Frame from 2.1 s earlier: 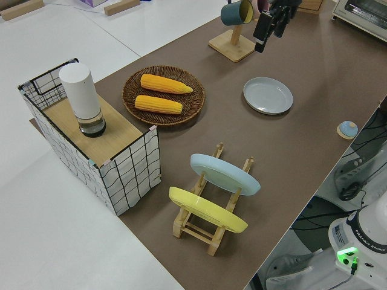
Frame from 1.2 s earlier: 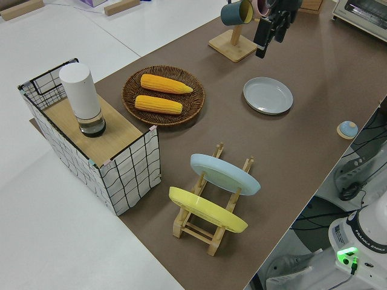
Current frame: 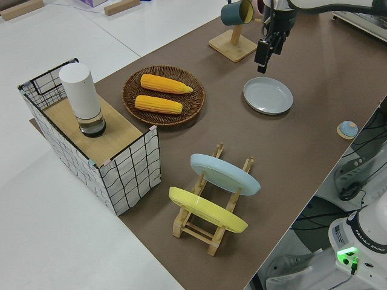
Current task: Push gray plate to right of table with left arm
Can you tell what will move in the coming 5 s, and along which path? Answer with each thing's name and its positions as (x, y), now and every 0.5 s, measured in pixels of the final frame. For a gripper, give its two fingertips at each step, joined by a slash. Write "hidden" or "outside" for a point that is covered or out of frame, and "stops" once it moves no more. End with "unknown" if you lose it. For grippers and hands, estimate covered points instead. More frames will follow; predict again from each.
gray plate: (268, 95) (268, 95) (268, 95) (268, 95) (268, 95) (269, 93) (270, 91) (272, 89) (280, 86) (292, 81) (303, 75)
black robot gripper: (261, 72)/(277, 53) (261, 81)/(275, 63) (260, 91)/(272, 73) (257, 100)/(269, 83) (255, 109)/(265, 93) (256, 107)/(262, 97) (258, 105)/(259, 101) (261, 104)/(263, 100) (272, 101)/(273, 96) (286, 97)/(287, 93) (300, 90)/(301, 86)

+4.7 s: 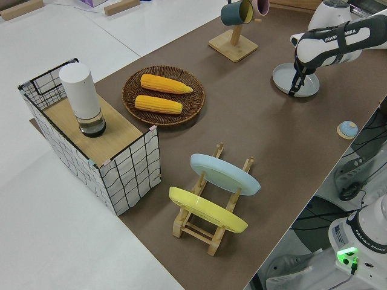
gray plate: (296, 80) (307, 72) (313, 67) (314, 66) stops
black robot gripper: (291, 95)/(292, 91) (304, 88)/(306, 84) (313, 83)/(314, 78) (315, 82)/(315, 74) (317, 82)/(316, 70) (312, 71)/(311, 57) (300, 48)/(301, 35) (288, 40)/(292, 27) (275, 35)/(284, 22) (263, 30)/(276, 17) (254, 30)/(271, 17)

